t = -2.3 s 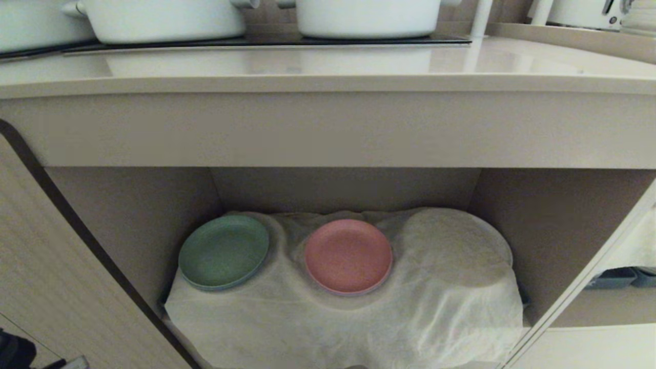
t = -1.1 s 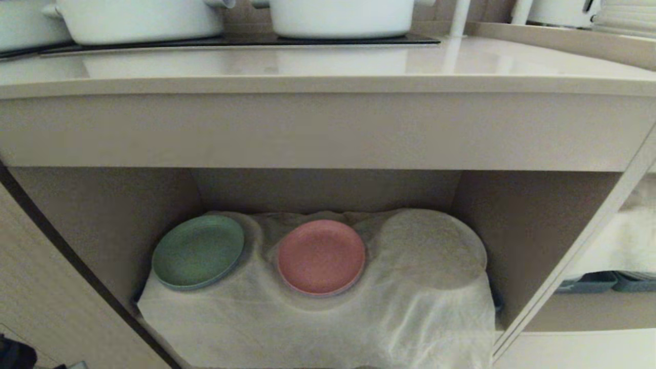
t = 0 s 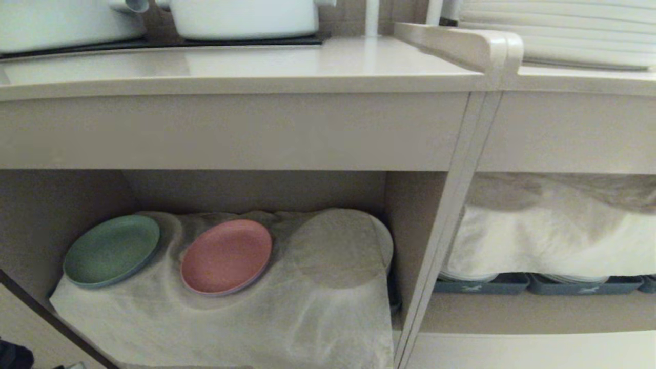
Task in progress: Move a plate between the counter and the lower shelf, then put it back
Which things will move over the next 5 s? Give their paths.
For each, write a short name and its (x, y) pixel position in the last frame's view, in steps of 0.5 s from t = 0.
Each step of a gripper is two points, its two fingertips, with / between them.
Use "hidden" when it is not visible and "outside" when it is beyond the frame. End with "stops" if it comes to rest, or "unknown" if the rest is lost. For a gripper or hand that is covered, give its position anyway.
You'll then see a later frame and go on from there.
white plate: hidden hidden hidden (236, 367) (242, 357) (250, 344) (262, 326) (275, 306) (289, 287) (295, 271) (300, 259)
robot's left gripper: outside outside outside outside outside (180, 368)/(182, 368) (218, 334)/(220, 333) (234, 311)/(236, 310) (241, 300)/(242, 299) (250, 286)/(251, 284) (257, 279)/(258, 278)

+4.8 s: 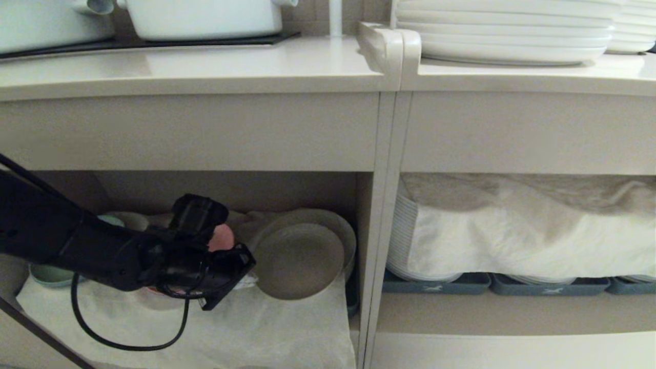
white plate: (298, 261) (303, 255) (306, 251) (308, 249) stops
robot's left gripper: (255, 281)/(256, 280) (262, 275)/(263, 274) (266, 269)/(267, 268) (267, 268)/(268, 267) (269, 264)/(270, 263) (269, 262)/(273, 258) (260, 273)/(281, 249) (254, 275)/(282, 244) (247, 287)/(279, 253) (241, 290)/(275, 254) (231, 302)/(267, 263)

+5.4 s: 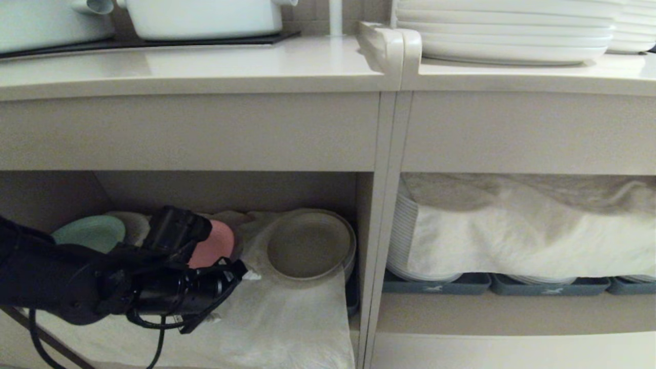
robot's left gripper: (219, 317)/(259, 276) (211, 330)/(234, 306) (205, 341)/(207, 339) outside outside outside outside outside outside stops

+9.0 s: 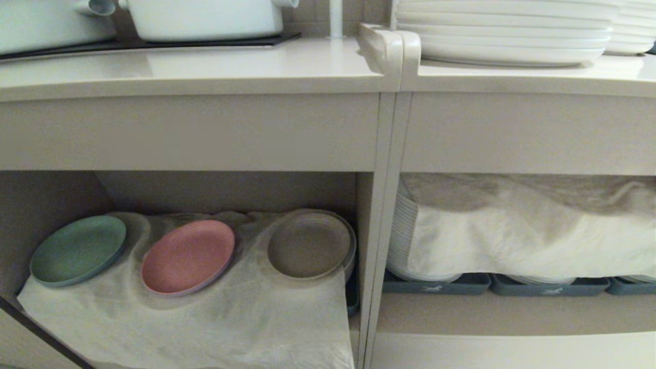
robot's left gripper: outside outside (95, 357)/(97, 359) outside outside (203, 331)/(205, 330) (238, 314)/(240, 313) (253, 297)/(254, 296) (258, 278)/(260, 277) (261, 268)/(262, 267) (249, 274)/(271, 262)

